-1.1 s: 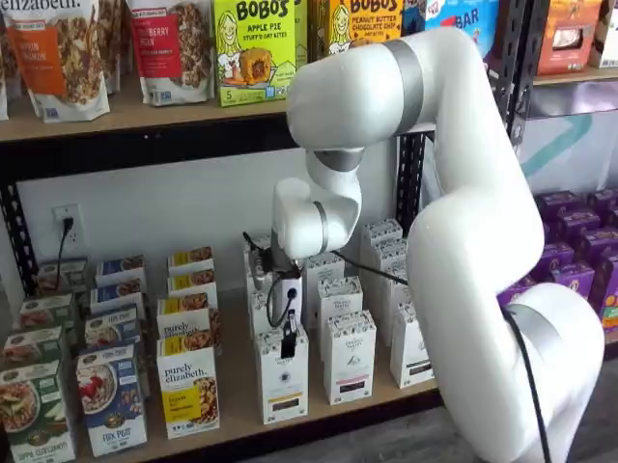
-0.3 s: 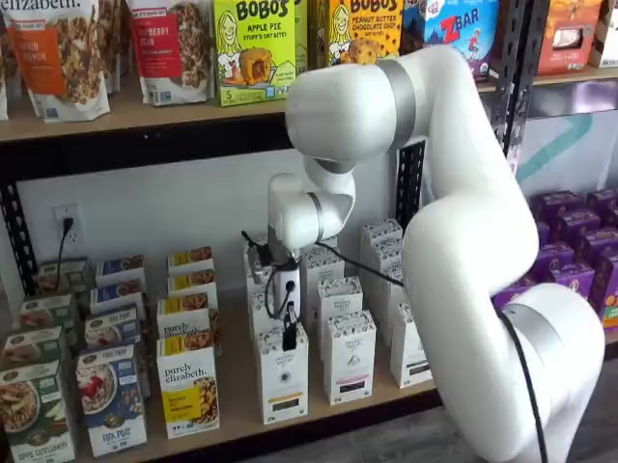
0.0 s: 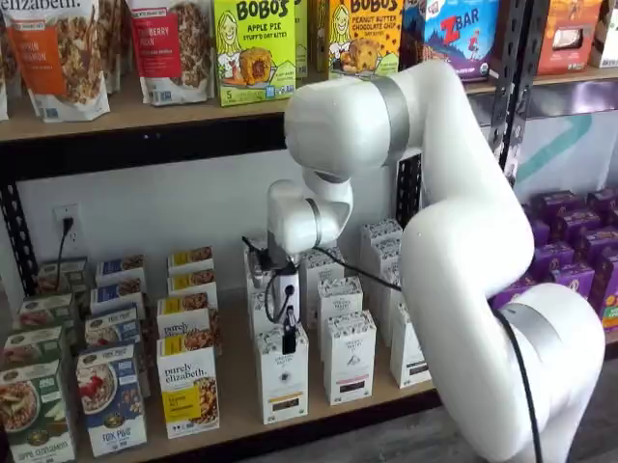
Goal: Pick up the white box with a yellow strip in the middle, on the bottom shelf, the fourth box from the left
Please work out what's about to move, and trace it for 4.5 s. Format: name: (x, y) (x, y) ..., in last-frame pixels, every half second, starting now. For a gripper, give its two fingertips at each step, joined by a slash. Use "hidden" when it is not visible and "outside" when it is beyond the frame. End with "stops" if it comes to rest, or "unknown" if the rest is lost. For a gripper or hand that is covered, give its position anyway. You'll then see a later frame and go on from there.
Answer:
white box with yellow strip: (283, 374) (283, 374) (283, 374) (283, 374) (283, 374) (284, 374) (286, 377) (293, 384) (302, 383) (308, 374)
gripper: (288, 349)/(280, 322) (288, 355)/(280, 329) (288, 363)/(280, 337) (286, 366)/(279, 343) (286, 366)/(280, 346) (285, 365)/(281, 350) (288, 367)/(283, 351) (295, 376)/(290, 359) (304, 372)/(299, 355) (312, 359)/(305, 341)

